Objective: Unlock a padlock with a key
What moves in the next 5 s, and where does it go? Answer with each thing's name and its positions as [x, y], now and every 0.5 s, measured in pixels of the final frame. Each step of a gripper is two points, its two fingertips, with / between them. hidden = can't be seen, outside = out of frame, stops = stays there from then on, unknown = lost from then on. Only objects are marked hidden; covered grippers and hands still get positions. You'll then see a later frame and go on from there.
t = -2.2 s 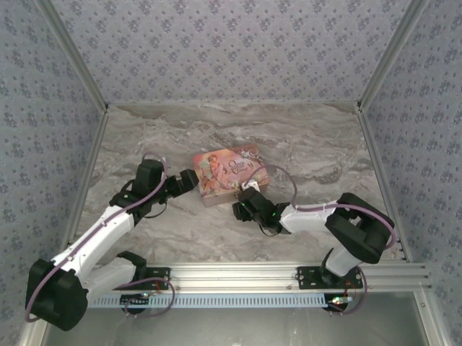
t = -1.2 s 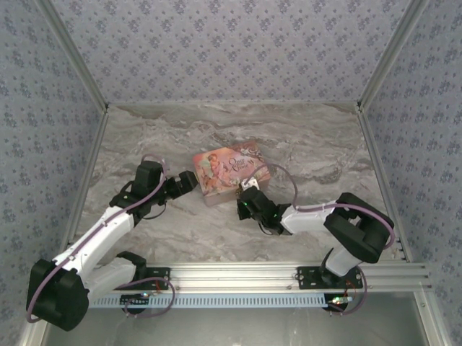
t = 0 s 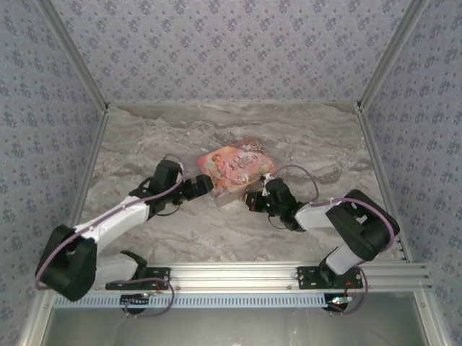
pink illustrated box: [237, 170] [238, 170] [240, 168] [242, 167] [241, 164] [238, 161] [236, 161] [234, 160] [236, 158] [232, 159] [232, 160]
small blue padlock: [247, 195] [250, 195] [252, 193] [256, 191] [256, 187] [258, 182] [254, 183] [252, 181] [252, 179] [246, 183] [244, 184]
small silver key: [248, 202] [250, 201] [251, 200] [253, 197] [254, 192] [255, 188] [251, 189] [249, 188] [249, 186] [244, 190] [242, 190]
robot's left gripper: [193, 190]/[212, 182] [198, 189]/[218, 180] [200, 187]/[219, 178] [201, 186]/[220, 178] [202, 185]/[221, 177] [201, 185]/[220, 176] [197, 183]/[215, 174] [191, 186]/[209, 176] [183, 191]/[203, 182] [193, 164]/[213, 157] [219, 159]/[239, 154]
robot's right gripper: [247, 197]/[247, 197] [250, 197]/[250, 197] [252, 195]/[253, 195] [257, 193]/[257, 193] [257, 188]/[257, 188] [258, 184]/[258, 184] [253, 186]/[253, 186] [254, 183]/[254, 183] [251, 183]/[251, 183] [245, 186]/[245, 186] [243, 187]/[243, 188]

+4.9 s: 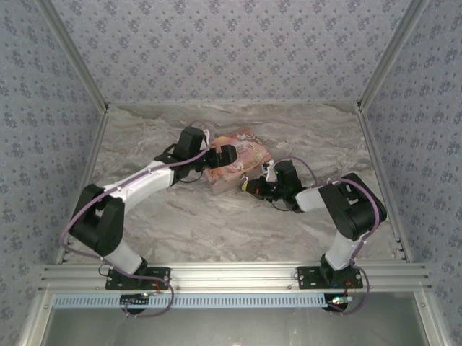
pink illustrated box: [232, 160] [232, 160] [231, 159] [231, 157] [224, 162] stops
small blue padlock: [244, 184] [244, 184] [245, 181] [252, 175] [258, 179] [245, 210] [240, 219] [238, 220] stops
small silver key: [242, 190] [242, 190] [243, 188] [250, 182] [255, 186] [243, 217] [239, 226] [236, 228] stops
robot's left gripper: [217, 158]/[236, 152] [221, 163]/[240, 160] [219, 165]/[238, 163] [216, 164]/[234, 162] [206, 169]/[225, 165] [190, 165]/[209, 163] [182, 175]/[203, 172] [168, 175]/[190, 171] [129, 170]/[157, 164] [122, 176]/[151, 170] [114, 185]/[141, 177]
robot's right gripper: [243, 187]/[243, 187] [243, 186]/[243, 187] [244, 184]/[244, 184] [252, 176]/[252, 176] [260, 179]/[260, 179] [247, 213]/[247, 213] [237, 225]/[237, 225] [244, 213]/[252, 213] [283, 181]/[307, 182] [307, 175]/[333, 179] [314, 171]/[339, 175]

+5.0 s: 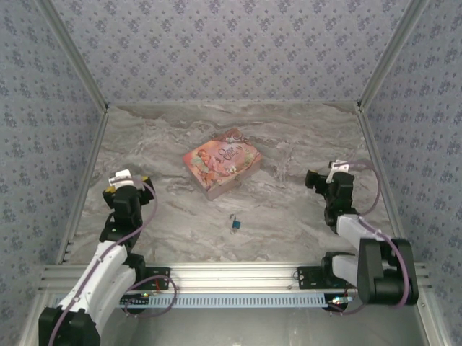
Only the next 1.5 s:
robot's left gripper: [114, 185]/[141, 177] [124, 176]/[150, 171] [136, 171]/[161, 171] [129, 161]/[154, 158]
robot's right gripper: [314, 171]/[339, 175] [309, 168]/[334, 169] [309, 162]/[334, 163] [308, 163]/[332, 164]

